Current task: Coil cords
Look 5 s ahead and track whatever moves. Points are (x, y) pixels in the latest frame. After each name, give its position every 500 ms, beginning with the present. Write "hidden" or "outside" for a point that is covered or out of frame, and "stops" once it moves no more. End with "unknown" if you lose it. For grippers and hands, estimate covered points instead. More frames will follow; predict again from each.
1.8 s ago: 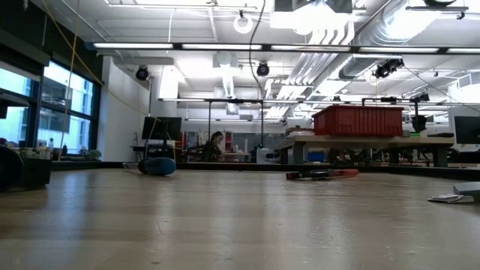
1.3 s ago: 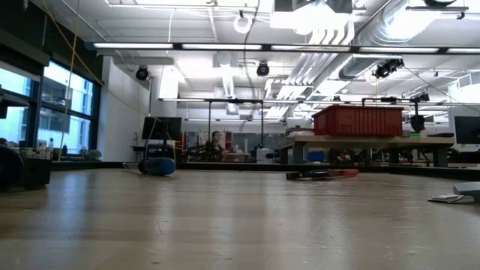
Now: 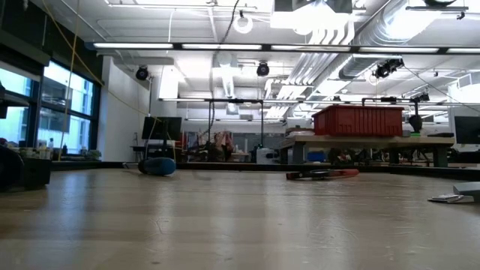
black cord: (211, 89) (232, 76) (183, 66) (206, 71) (205, 70) (208, 64) (253, 49) (286, 17) (267, 46) (278, 48) (262, 27)

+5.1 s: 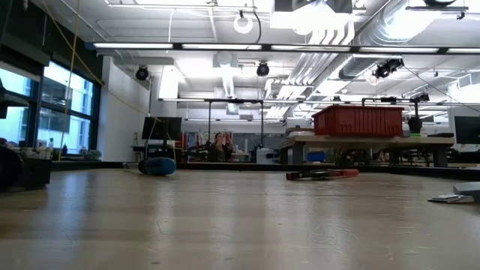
black cord: (258, 21) (237, 36) (208, 20) (226, 16) (238, 15) (241, 8) hidden hidden hidden hidden hidden

